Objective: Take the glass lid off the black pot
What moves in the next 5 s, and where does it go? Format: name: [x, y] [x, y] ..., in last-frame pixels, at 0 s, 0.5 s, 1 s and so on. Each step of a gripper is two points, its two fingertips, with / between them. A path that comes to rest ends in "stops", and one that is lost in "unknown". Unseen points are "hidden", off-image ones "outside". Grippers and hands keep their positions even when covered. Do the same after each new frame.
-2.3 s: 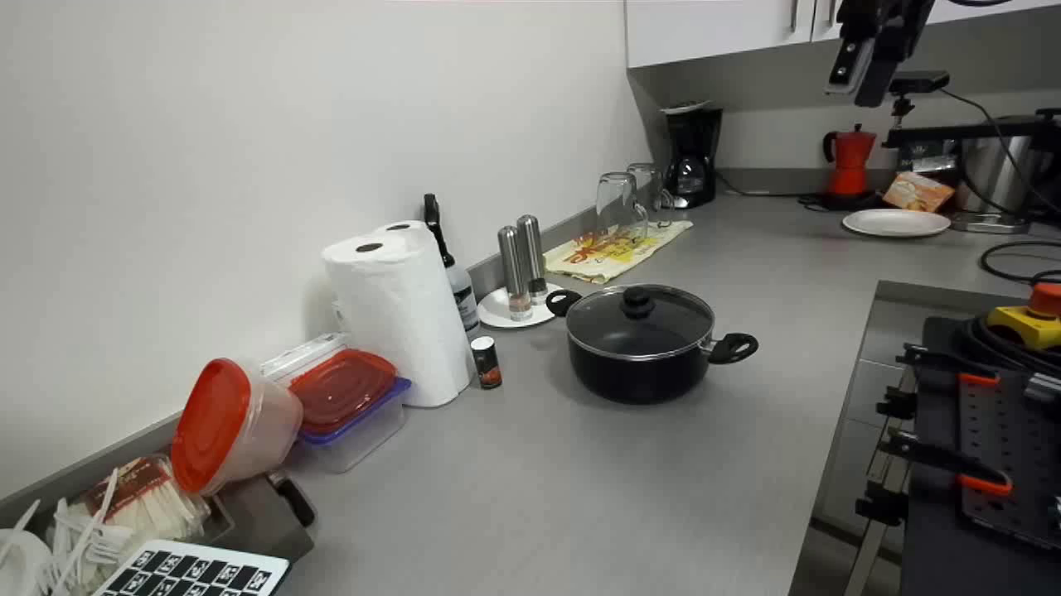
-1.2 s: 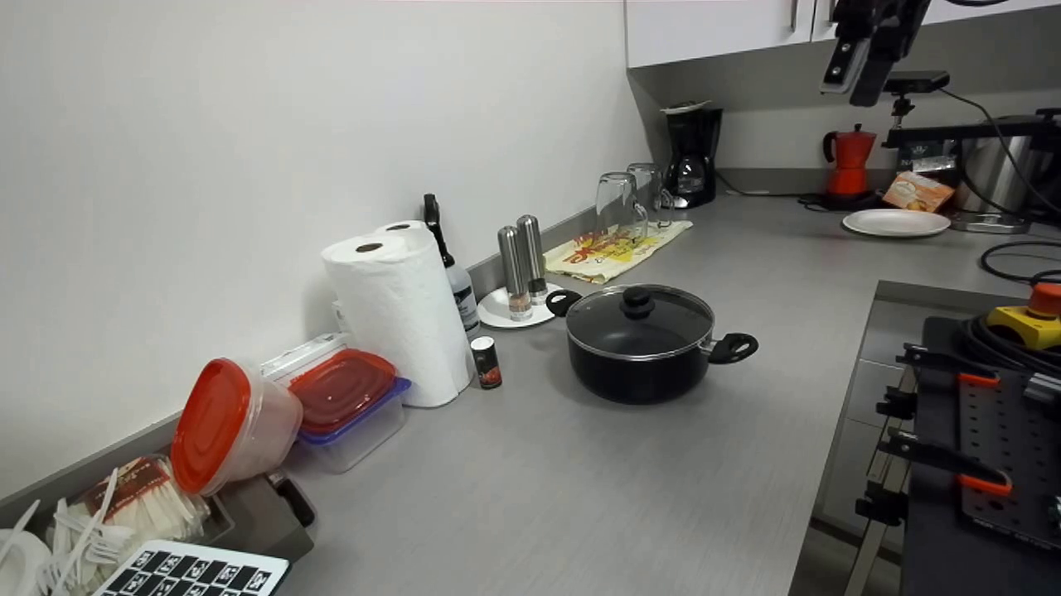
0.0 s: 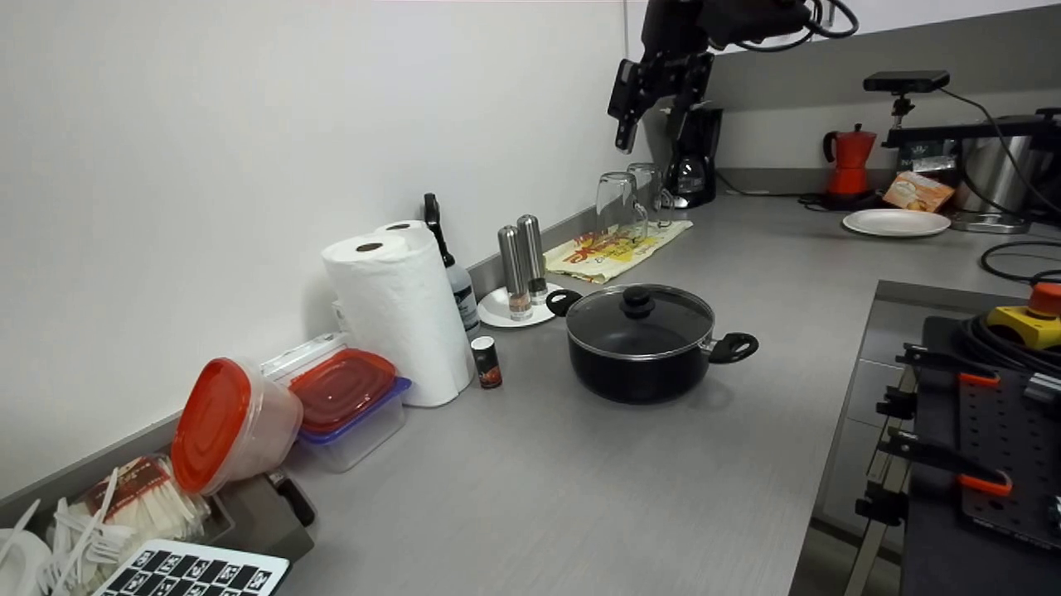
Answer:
gripper: [671, 138]/[627, 151] [673, 178]/[628, 193] [670, 220]/[625, 238] [668, 240]/[622, 258] [669, 250]/[623, 268] [669, 268]/[623, 287] [677, 275]/[632, 294] [666, 275]/[621, 295] [655, 274]/[610, 293] [656, 286]/[616, 304] [645, 290]/[621, 300]

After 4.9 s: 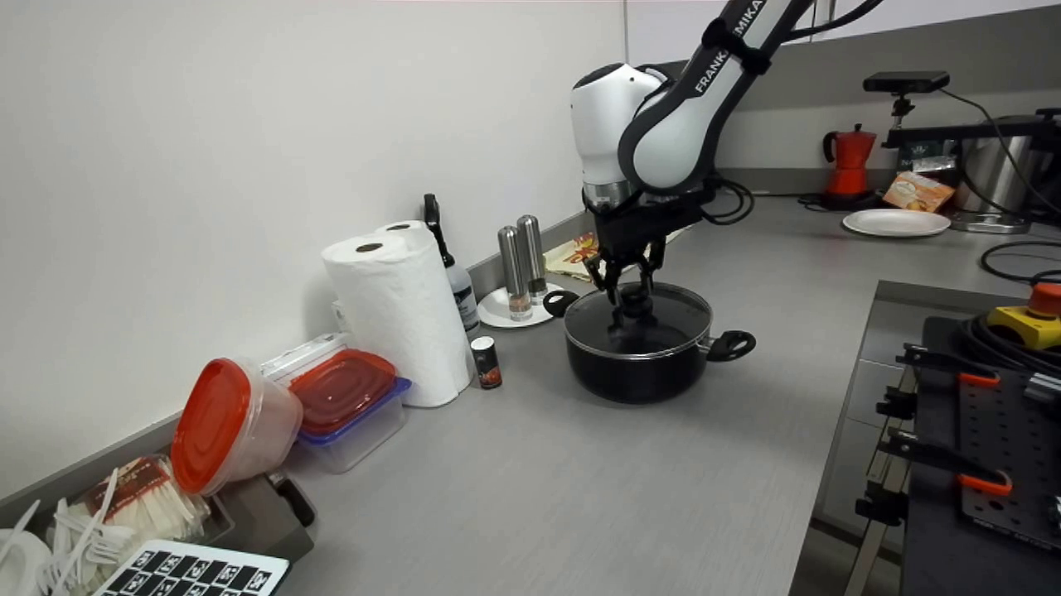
glass lid with black knob: [637, 320] [633, 318] [613, 308] [555, 291] [527, 385] [521, 486] [495, 511] [473, 511] [477, 512] [481, 513] [486, 513]
gripper: [648, 292]/[621, 303] [645, 291]/[621, 301] [628, 280]/[603, 289] [569, 248]/[540, 257] [532, 318]/[499, 336] [536, 428]/[505, 461] [498, 452]/[468, 483] [484, 459]/[456, 487] [490, 467]/[463, 494] stops

